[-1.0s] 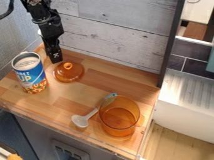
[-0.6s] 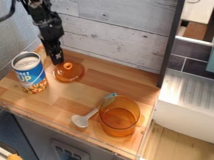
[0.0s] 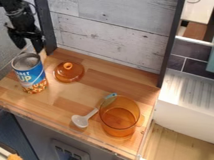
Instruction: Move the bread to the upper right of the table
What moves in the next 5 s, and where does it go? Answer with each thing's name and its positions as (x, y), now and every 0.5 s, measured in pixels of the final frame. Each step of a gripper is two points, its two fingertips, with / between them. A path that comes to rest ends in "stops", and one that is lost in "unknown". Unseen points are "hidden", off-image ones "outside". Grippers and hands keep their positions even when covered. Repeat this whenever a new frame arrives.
toy bread loaf: (35, 58) (35, 58) (35, 58) (35, 58) (35, 58) (30, 56) (25, 46) (42, 41) (60, 36) (77, 42) (93, 56)
black robot gripper: (39, 52)/(22, 48) (33, 53)/(12, 54) (37, 57)/(17, 59) (41, 62)/(21, 63) (40, 63)/(24, 63) (35, 60)/(21, 60) (30, 48)/(17, 47) (46, 45)/(35, 42) (62, 42)/(54, 37) (77, 49)/(72, 43) (90, 62)/(88, 55)

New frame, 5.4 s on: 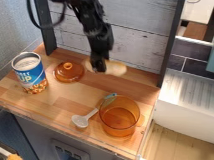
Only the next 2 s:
toy bread loaf: (105, 67) (112, 78) stops
black robot gripper: (100, 72)/(101, 64) (107, 84)/(109, 76) (107, 84)/(110, 75) (105, 83)/(110, 71) (98, 66)/(103, 55)

